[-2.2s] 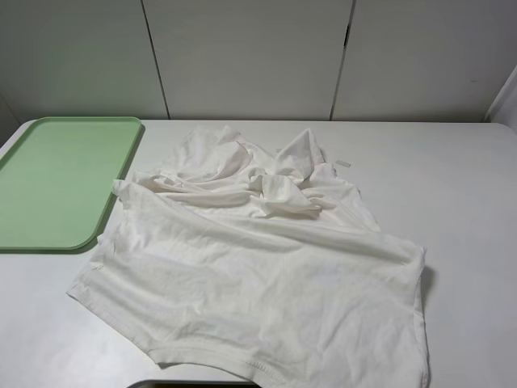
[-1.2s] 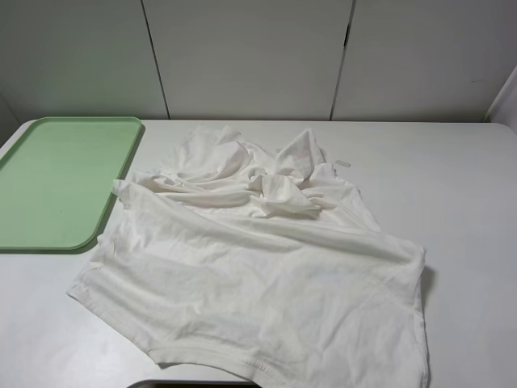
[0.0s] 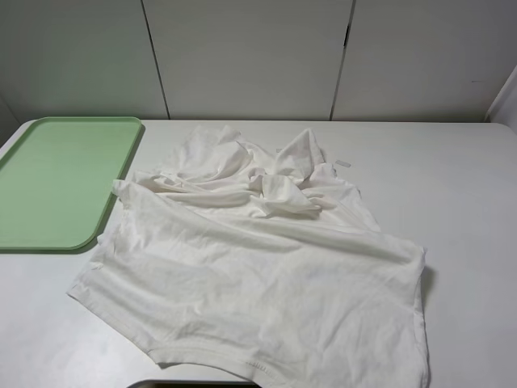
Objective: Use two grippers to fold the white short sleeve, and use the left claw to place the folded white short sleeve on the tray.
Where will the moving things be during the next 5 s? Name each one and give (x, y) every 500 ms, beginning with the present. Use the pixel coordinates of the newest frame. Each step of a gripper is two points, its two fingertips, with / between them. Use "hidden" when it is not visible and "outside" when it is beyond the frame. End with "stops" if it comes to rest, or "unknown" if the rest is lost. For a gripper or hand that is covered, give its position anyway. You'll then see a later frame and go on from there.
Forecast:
left gripper: outside outside outside (61, 210)/(46, 216) (102, 230)/(81, 224) (135, 231)/(114, 223) (135, 238)/(116, 225) (141, 236)/(123, 222) (142, 235)/(124, 220) (128, 236)/(109, 219) (127, 236)/(108, 219)
right gripper: outside outside (437, 160)/(443, 172) (361, 226)/(376, 232) (370, 242)/(398, 244) (376, 265)/(412, 270) (365, 265)/(400, 272) (361, 275)/(395, 284) (357, 282)/(390, 293) (354, 280)/(386, 292) (350, 288)/(377, 298)

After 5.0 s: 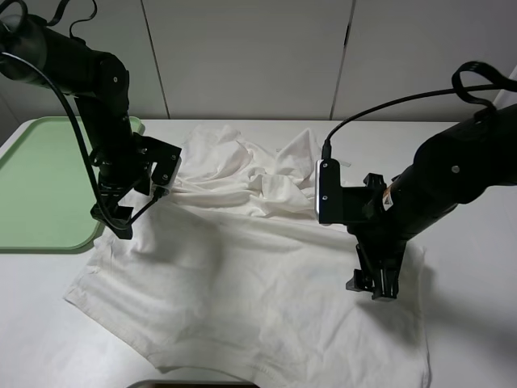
white short-sleeve shirt: (258, 265) (258, 265) (257, 267) (257, 269) (256, 270) (255, 271) (255, 268) (259, 257) (267, 237) (273, 205) (278, 165)
left gripper: (127, 236)/(108, 219) (128, 236)/(109, 219) (127, 241)/(112, 226) (128, 239)/(118, 228) (134, 231)/(128, 225) (137, 226)/(133, 223) (139, 202)/(136, 200) (136, 178)/(133, 175) (124, 147)/(120, 144) (100, 116)/(96, 112) (68, 84)/(65, 80)
right gripper: (350, 287)/(377, 297) (349, 301)/(372, 307) (345, 294)/(364, 301) (344, 282)/(358, 289) (347, 267)/(354, 271) (348, 258)/(351, 261) (348, 254)/(351, 257) (355, 235)/(359, 239) (373, 216)/(377, 219) (390, 177)/(394, 181) (405, 127)/(410, 131)

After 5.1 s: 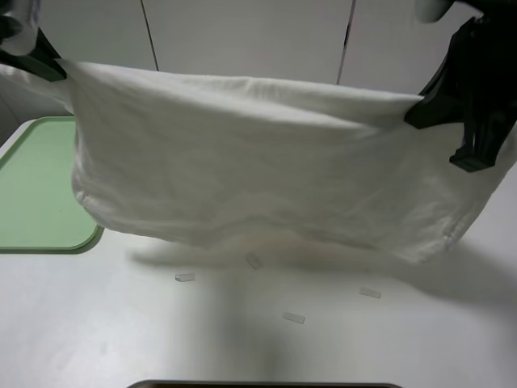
white short-sleeve shirt: (279, 158) (274, 131) (272, 109) (273, 101) (264, 101) (256, 110) (256, 130) (257, 153) (264, 164) (280, 151) (279, 153)
left gripper: (63, 78)/(60, 75) outside outside outside outside outside outside outside outside (86, 36)/(82, 35) (120, 71)/(116, 70)
right gripper: (407, 119)/(412, 123) (435, 82)/(440, 86) (470, 45)/(476, 50) outside outside outside outside outside outside (465, 0)/(469, 2) (403, 40)/(407, 43)

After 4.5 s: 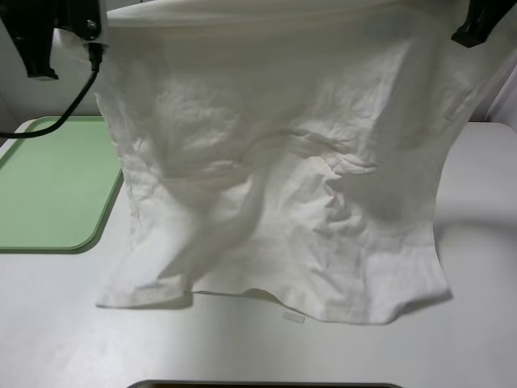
white short-sleeve shirt: (281, 150) (279, 153) (279, 186) (282, 204) (285, 218) (287, 224) stops
left gripper: (86, 36)/(82, 35) (121, 73)/(117, 71) (120, 135)/(115, 133) (120, 168)/(115, 166) (118, 192)/(102, 189) (116, 203)/(90, 198) (91, 179)/(68, 175) (59, 147)/(41, 144) outside outside outside
right gripper: (465, 0)/(469, 2) (401, 42)/(405, 45) (392, 109)/(396, 112) (400, 143)/(404, 146) (407, 170)/(420, 170) (406, 182)/(426, 180) (395, 167)/(413, 164) (384, 145)/(400, 143) (380, 146)/(396, 143) stops

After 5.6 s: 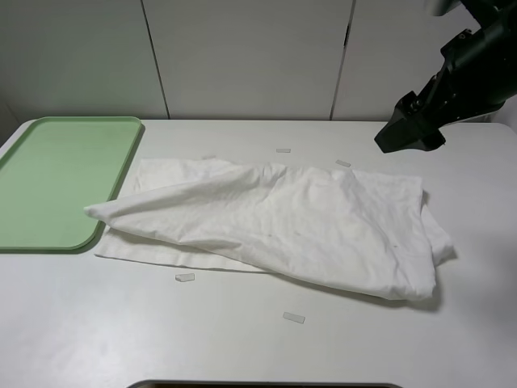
right gripper: (379, 145)/(395, 142) (379, 145)/(395, 142) (378, 145)/(394, 142) (374, 143)/(395, 139) (369, 140)/(396, 136) (377, 144)/(435, 141) (396, 174)/(466, 171) (408, 215)/(471, 208) (399, 237)/(453, 227) (395, 241)/(446, 230) (401, 239)/(427, 233)

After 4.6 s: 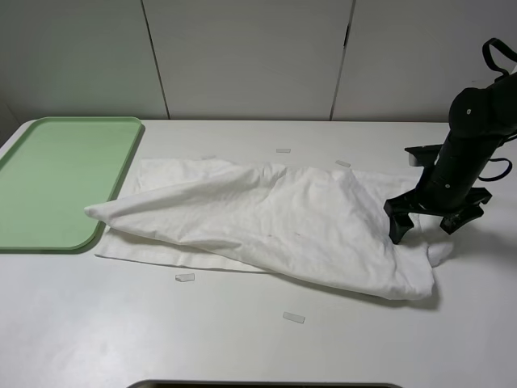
white short-sleeve shirt: (287, 224) (290, 223) (301, 221) (365, 211) (397, 211) (382, 217) (365, 220) (349, 220) stops
right gripper: (395, 241)/(446, 230) (403, 238)/(422, 233) (420, 227)/(425, 225) (485, 181)/(490, 178) (515, 147)/(515, 145) (481, 171)/(486, 169) (433, 179)/(438, 178) (397, 180)/(408, 176) (361, 186)/(418, 167) (372, 184)/(432, 163) (393, 176)/(457, 154)

